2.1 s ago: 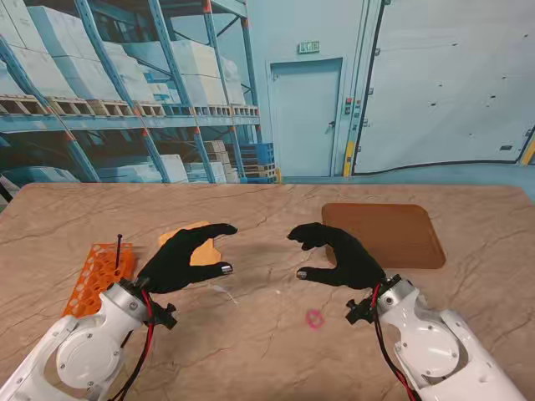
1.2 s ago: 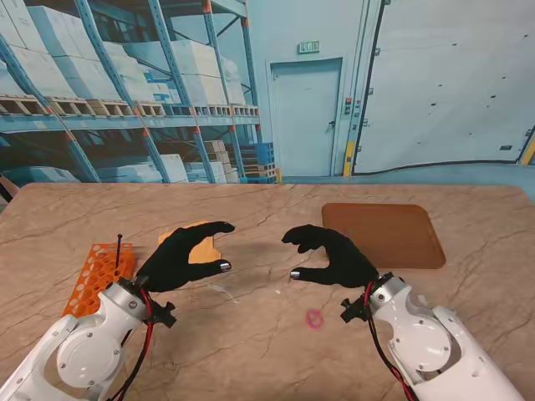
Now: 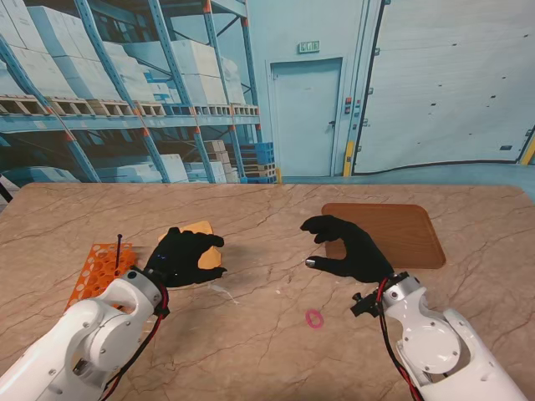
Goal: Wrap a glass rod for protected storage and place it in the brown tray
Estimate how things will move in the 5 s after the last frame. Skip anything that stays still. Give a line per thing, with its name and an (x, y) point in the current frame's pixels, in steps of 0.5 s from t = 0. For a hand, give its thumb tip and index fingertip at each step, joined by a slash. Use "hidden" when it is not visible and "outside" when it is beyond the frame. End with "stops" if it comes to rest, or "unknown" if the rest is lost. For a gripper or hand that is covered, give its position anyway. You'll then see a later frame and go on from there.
yellow-orange cloth: (191, 249) (191, 249) (191, 249) (191, 249) (191, 249) (191, 249) (192, 251) (199, 254) (212, 261) (226, 268) (238, 275)
left hand: (225, 272)/(222, 244) (219, 273)/(216, 246) (213, 276)/(211, 250) (212, 275)/(212, 250) (208, 275)/(216, 251) (209, 272)/(219, 248) (212, 271)/(222, 248) (221, 271)/(234, 248) (235, 272)/(248, 250) (247, 279)/(263, 262) (257, 288)/(277, 278)
right hand: (308, 262)/(302, 228) (316, 261)/(311, 227) (315, 260)/(312, 226) (316, 258)/(313, 225) (317, 255)/(314, 222) (318, 253)/(315, 221) (318, 253)/(316, 220) stops

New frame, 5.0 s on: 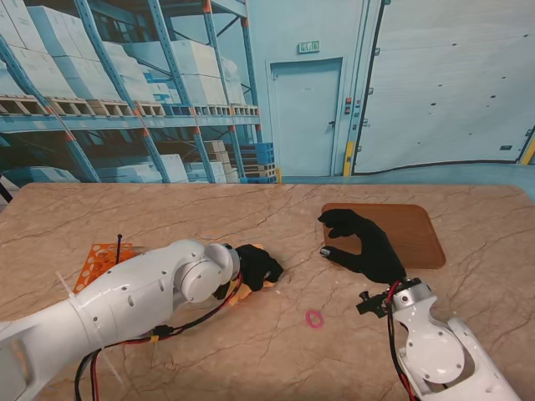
yellow-orange cloth: (238, 275) (242, 281) (245, 285) stops
left hand: (257, 288)/(277, 278) (252, 297)/(269, 294) (255, 297)/(270, 295) (262, 292)/(275, 287) (252, 268)/(262, 255) (223, 245)/(229, 221) (175, 251)/(175, 218) (141, 263)/(134, 227) (131, 266)/(120, 231) (128, 264)/(115, 233) (131, 257)/(116, 229)
right hand: (322, 251)/(319, 219) (322, 252)/(319, 219) (322, 252)/(320, 220) (323, 252)/(320, 220) (323, 253)/(320, 221) (318, 258)/(315, 225) (313, 261)/(309, 227) (311, 263)/(306, 229) (307, 263)/(302, 230) (304, 263)/(299, 231) (302, 262)/(297, 231)

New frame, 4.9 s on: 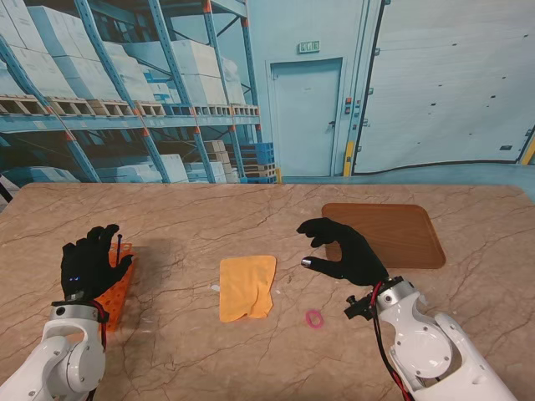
left hand: (132, 257)/(117, 228) (126, 258)/(111, 231) (123, 259)/(109, 234) (120, 260)/(108, 237) (120, 257)/(114, 241) (121, 257)/(115, 241) (116, 256)/(111, 241) (112, 256)/(108, 241) (110, 257)/(110, 244) stops

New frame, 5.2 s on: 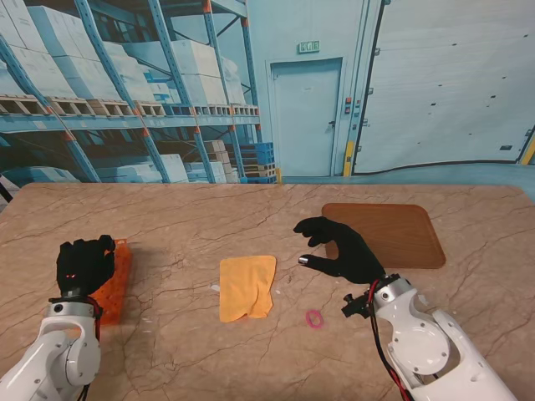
dark blue glass rod: (111, 258) (112, 256) (113, 253) (123, 252) (146, 254) (188, 263) (218, 272) (236, 277) (243, 278) (249, 278) (253, 283)
left hand: (111, 254)/(113, 246) (111, 252)/(114, 244) (112, 249)/(115, 242) (123, 247)/(127, 241) (147, 249)/(151, 243) (188, 260)/(194, 253) (223, 267)/(230, 260) (242, 273)/(250, 265) (249, 277)/(259, 268) (254, 279)/(265, 269) (257, 285)/(269, 276)
right hand: (299, 260)/(294, 230) (300, 260)/(295, 230) (300, 260)/(295, 230) (301, 260)/(296, 230) (302, 259)/(298, 229) (310, 257)/(306, 226) (312, 256)/(308, 225) (317, 254)/(314, 223) stops

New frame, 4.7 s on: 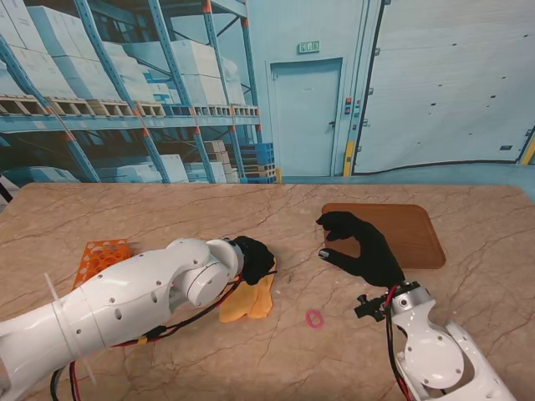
yellow-orange cloth: (247, 288) (247, 288) (247, 288) (247, 288) (247, 288) (247, 288) (247, 288) (247, 288) (247, 287) (247, 282) (247, 277)
dark blue glass rod: (250, 278) (255, 287) (252, 286) (253, 291) stops
left hand: (255, 280)/(267, 271) (258, 289)/(272, 280) (255, 291)/(273, 277) (255, 288)/(274, 271) (258, 288)/(271, 268) (245, 312)/(256, 281) (245, 320)/(255, 289) (246, 318)/(256, 292) (244, 310)/(256, 292) (247, 297)/(258, 279) (245, 283)/(255, 265)

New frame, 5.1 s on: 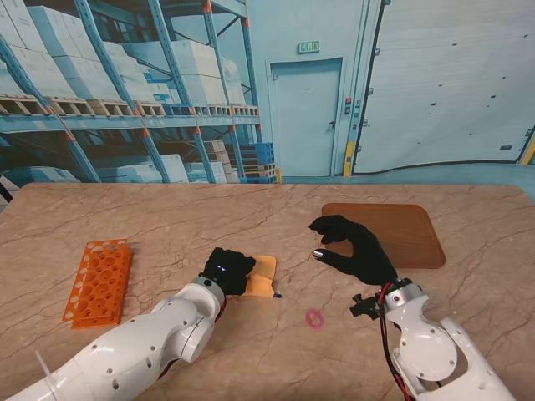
left hand: (245, 281)/(254, 262) (246, 279)/(255, 261) (247, 279)/(254, 254) (245, 275)/(248, 247) (239, 271)/(241, 243) (235, 270)/(239, 243) (237, 270)/(240, 247) (237, 271)/(243, 250) (237, 272)/(247, 251) stops
right hand: (314, 253)/(310, 227) (313, 253)/(309, 227) (299, 259)/(296, 234) (288, 264)/(286, 239) (277, 272)/(275, 246) (271, 274)/(270, 247) (266, 277)/(262, 250) (265, 279)/(260, 256) (267, 277)/(262, 259) (269, 273)/(264, 256) (265, 271)/(259, 253)

